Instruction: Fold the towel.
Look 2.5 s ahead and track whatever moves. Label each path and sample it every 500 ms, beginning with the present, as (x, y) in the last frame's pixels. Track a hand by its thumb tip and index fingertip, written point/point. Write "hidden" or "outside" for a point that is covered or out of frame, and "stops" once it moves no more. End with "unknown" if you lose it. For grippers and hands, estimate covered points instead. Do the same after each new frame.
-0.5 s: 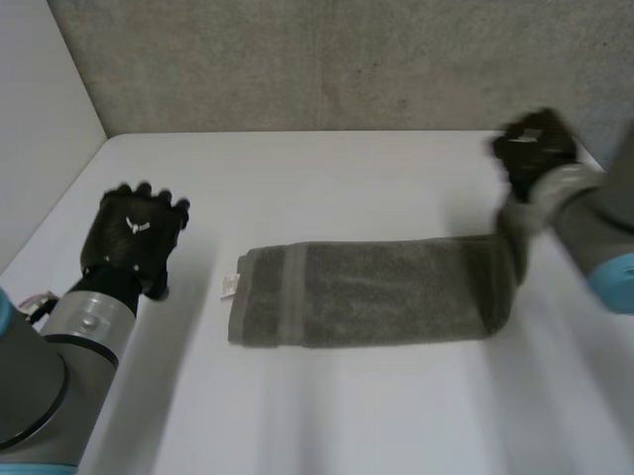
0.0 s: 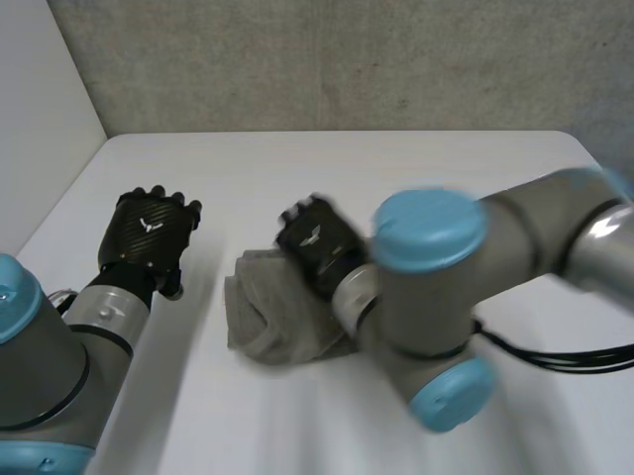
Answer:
gray towel: (331, 298) (333, 297) (296, 309) stops
left robot hand: (175, 296)/(196, 207) (258, 332)/(289, 252) (191, 280)/(211, 185) (207, 269)/(224, 172) (222, 257)/(238, 158) (235, 248)/(249, 147)
right robot hand: (302, 274)/(280, 245) (439, 323)/(418, 287) (302, 265)/(275, 237) (330, 250)/(303, 204) (357, 236)/(331, 170) (379, 224)/(354, 143)

